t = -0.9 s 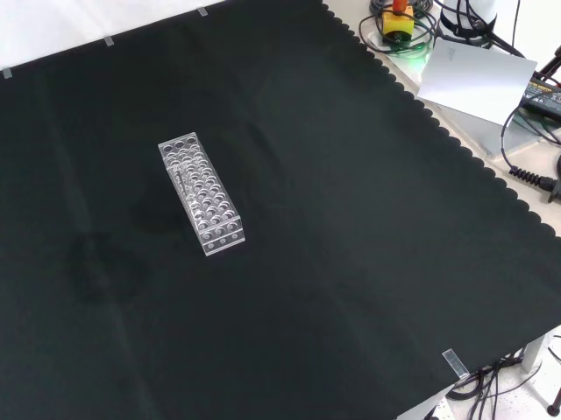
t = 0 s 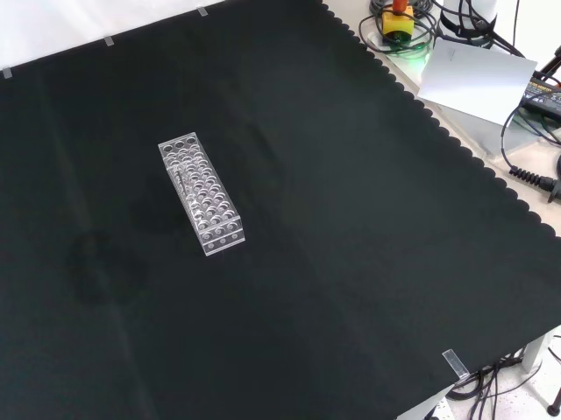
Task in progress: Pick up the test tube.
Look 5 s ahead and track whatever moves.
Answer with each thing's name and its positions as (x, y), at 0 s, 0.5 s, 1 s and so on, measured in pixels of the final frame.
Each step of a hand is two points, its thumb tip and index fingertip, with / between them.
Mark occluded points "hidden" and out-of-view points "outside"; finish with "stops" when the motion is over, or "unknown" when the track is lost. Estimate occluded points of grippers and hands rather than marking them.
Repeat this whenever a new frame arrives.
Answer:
white five-fingered robot hand: outside outside outside (230, 66)/(151, 47) (224, 101)/(148, 91) (217, 132)/(146, 130) (213, 148)/(144, 146) (212, 159)/(151, 161) (210, 169)/(158, 176) (211, 174)/(166, 181) (212, 179)/(175, 186)

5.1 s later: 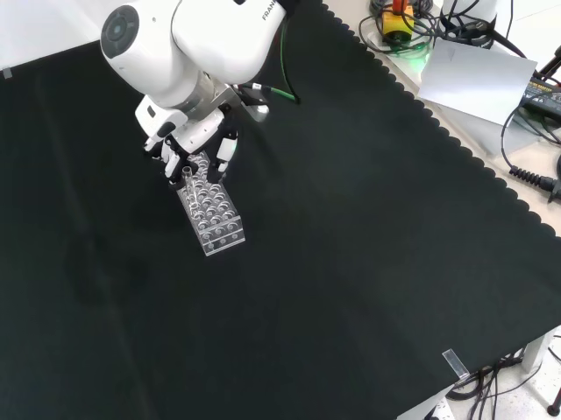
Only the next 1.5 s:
clear test tube: (192, 193) (196, 193) (199, 191) (189, 175)
white five-fingered robot hand: (212, 180)/(176, 187) (208, 182)/(181, 187) (206, 181)/(186, 184) (195, 166)/(175, 167)

